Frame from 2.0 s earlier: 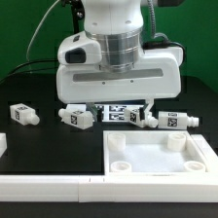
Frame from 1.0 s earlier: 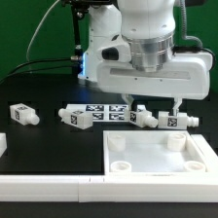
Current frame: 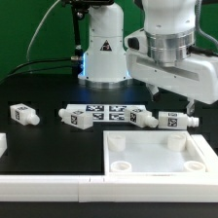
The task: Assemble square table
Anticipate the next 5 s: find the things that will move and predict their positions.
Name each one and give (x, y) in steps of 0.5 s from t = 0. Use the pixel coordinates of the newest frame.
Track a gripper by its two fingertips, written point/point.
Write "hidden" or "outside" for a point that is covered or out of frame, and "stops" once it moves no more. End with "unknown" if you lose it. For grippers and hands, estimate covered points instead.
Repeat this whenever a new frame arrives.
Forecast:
white table leg with tags: (177, 121) (177, 121) (177, 121) (177, 121) (177, 120) (180, 119) (185, 120) stops
gripper: (160, 102)/(186, 112) (164, 102)/(187, 113) (171, 104)/(193, 115) (167, 114)/(184, 125) (171, 118)/(181, 123) (179, 117)/(190, 120) (182, 118)/(194, 120) (170, 113)/(197, 118) (160, 113)/(188, 118) (164, 112)/(195, 112) (164, 113)/(193, 116)

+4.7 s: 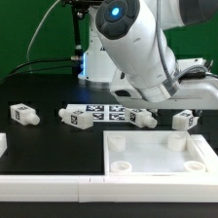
white table leg with tags: (185, 120) (185, 120) (185, 120) (185, 120) (185, 120) (182, 105) (182, 96) (182, 97) (183, 98) (185, 111) (204, 108)
gripper: (164, 114)/(194, 114) (164, 114)/(194, 116) (168, 113)/(196, 119) (169, 115)/(195, 123) (173, 116)/(192, 123) (175, 105)/(187, 108) (176, 96)/(189, 97) (170, 74)/(187, 71) (173, 90)/(191, 88) (174, 101)/(194, 98) (193, 98)/(212, 96)

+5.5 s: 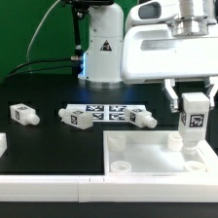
white table leg with tags: (193, 122) (195, 132) (198, 138) (199, 143) (199, 144) (199, 144) (199, 144) (198, 145) stops
gripper: (183, 110)/(202, 109) (184, 119)/(203, 118) (187, 126)/(206, 125) (188, 135)/(206, 134) (184, 135)/(211, 134) (183, 135)/outside (176, 134)/(216, 131) (188, 133)/(208, 134) (191, 134)/(210, 137) (192, 134)/(205, 139) (182, 131)/outside

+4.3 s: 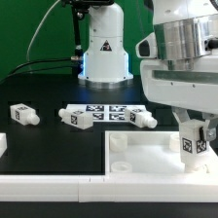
white table leg with tags: (194, 146) (196, 146) (198, 146) (199, 146) (201, 147) (199, 147) stops
gripper: (191, 134)/(205, 138) (186, 132)/(214, 138) (178, 133)/outside (185, 138)/outside (192, 137)/(212, 137) (194, 134)/(210, 140) (192, 134)/(209, 142) (181, 135)/outside (187, 139)/outside (195, 137)/(215, 136) (192, 136)/(211, 140)

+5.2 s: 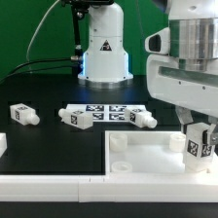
gripper: (193, 135)/(207, 141) (192, 135)/(216, 141) (189, 134)/outside (179, 142)/outside (188, 141)/(214, 139) (189, 139)/(209, 142) (190, 137)/(200, 143) (186, 134)/(215, 142) (179, 137)/outside (183, 139)/outside (191, 137)/(212, 139)

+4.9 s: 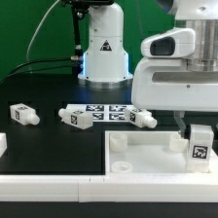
gripper: (191, 138)/(211, 139) (194, 136)/(208, 142) (198, 135)/(205, 142) (204, 136)/(204, 145) (208, 107)/(212, 118) (209, 106)/(216, 118) (193, 97)/(207, 106) (171, 98)/(173, 109) (172, 99)/(174, 110) (160, 99)/(155, 113) (159, 100)/(154, 113)

